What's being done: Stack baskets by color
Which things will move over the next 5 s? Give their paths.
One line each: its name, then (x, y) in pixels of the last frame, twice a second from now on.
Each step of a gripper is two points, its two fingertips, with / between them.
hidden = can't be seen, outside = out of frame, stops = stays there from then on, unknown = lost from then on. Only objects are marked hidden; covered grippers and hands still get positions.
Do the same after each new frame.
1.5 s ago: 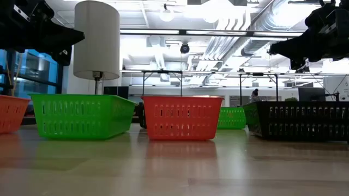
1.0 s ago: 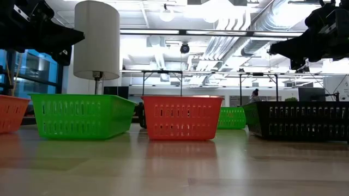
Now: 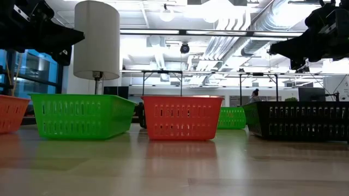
robot's right gripper: (270, 50)/(270, 50) (270, 50)/(270, 50) (270, 50)/(270, 50) (271, 32)/(271, 32) outside outside (246, 30)/(252, 39) (286, 95)/(304, 93) (281, 111)/(300, 111) (281, 117)/(299, 118) (291, 124)/(294, 123)

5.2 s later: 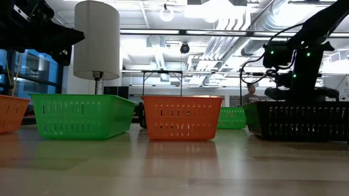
black plastic basket: hidden hidden hidden (273, 9) (284, 30) (296, 52) (303, 70) (303, 82) (304, 94) (304, 112) (304, 116)
robot's right gripper: (293, 119)/(293, 119) (274, 70)/(274, 70) (258, 28)/(258, 28) (270, 11)/(270, 11) (274, 59)/(274, 59) (284, 80)/(284, 80) (282, 80)/(282, 80) (283, 94)/(283, 94) (281, 98)/(281, 98) (280, 85)/(275, 90) (268, 47)/(270, 59)

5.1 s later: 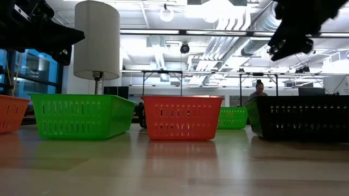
black plastic basket: (165, 116) (165, 116) (165, 116) (165, 116) (165, 116) (165, 116) (165, 116) (164, 115) (163, 113) (162, 78) (163, 29)
robot's left gripper: (84, 35)/(84, 35) (85, 36)/(85, 36) (85, 21)/(85, 21) (89, 3)/outside outside (123, 19)/(126, 8) (140, 82)/(150, 79) (135, 110)/(147, 109) (143, 119)/(145, 119) (147, 66)/(147, 66) (145, 36)/(145, 36)
robot's right gripper: (269, 47)/(273, 61) (256, 11)/(252, 31) (257, 1)/(252, 24) outside/(252, 20) (257, 3)/(256, 6) (257, 7)/(257, 8) (257, 16)/(257, 16) (257, 17)/(257, 17) (257, 19)/(257, 19) (257, 12)/(257, 12) (256, 6)/(256, 6)

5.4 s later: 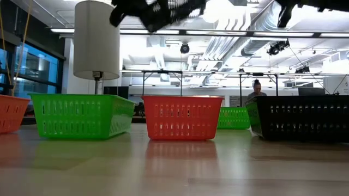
black plastic basket: (304, 121) (304, 121) (304, 121) (296, 122) (287, 122) (278, 122) stops
black plastic basket: (304, 116) (304, 116) (304, 116) (296, 116) (287, 116) (278, 116) stops
black plastic basket: (173, 10) (230, 0) (288, 47) (293, 73) (285, 90) (278, 107) (276, 111) stops
orange plastic basket: (182, 118) (182, 118) (182, 118) (177, 118) (171, 118) (164, 118) stops
robot's left gripper: (157, 18)/(157, 18) outside (266, 49)/(266, 49) (242, 82)/(242, 82) (241, 82)/(241, 82) (240, 84)/(240, 82) (227, 48)/(230, 40) outside outside outside outside

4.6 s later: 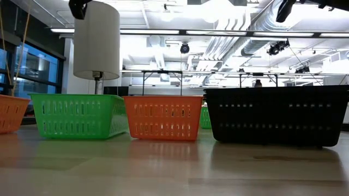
green plastic basket: (225, 118) (225, 118) (225, 118) (225, 118) (225, 118) (225, 118) (224, 91) (223, 59) (225, 31) (231, 11) (232, 10)
robot's left gripper: outside outside outside outside outside (105, 3)/outside (105, 3)/outside outside (111, 13)/(112, 5) (116, 51)/(116, 51) (107, 80)/(107, 80)
robot's right gripper: outside outside (248, 11)/(248, 16) (247, 63)/(261, 70) (242, 102)/(258, 103) (238, 120)/(250, 120) (244, 99)/(244, 99) (232, 65)/(232, 66) (233, 39)/(233, 39) (240, 26)/(240, 26) (240, 26)/(240, 26)

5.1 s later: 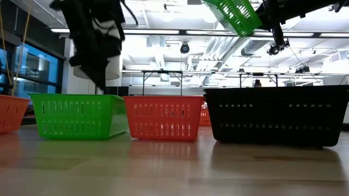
green plastic basket: (232, 10) (232, 10) (232, 10) (225, 11) (200, 28) (165, 54) (130, 81) (135, 93) (149, 102) (151, 110) (151, 117)
robot's left gripper: (104, 90)/(104, 90) (111, 116)/(111, 116) (142, 107)/(142, 107) (153, 35)/(153, 35) outside stops
robot's right gripper: (240, 26)/(240, 26) (240, 25)/(240, 25) (240, 25)/(240, 25) (238, 27)/(238, 27) (202, 43)/(202, 43) (152, 65)/(152, 65) (146, 94)/(146, 94) (159, 101)/(159, 101) (171, 98)/(171, 98) (174, 102)/(175, 103) (184, 80)/(196, 83)

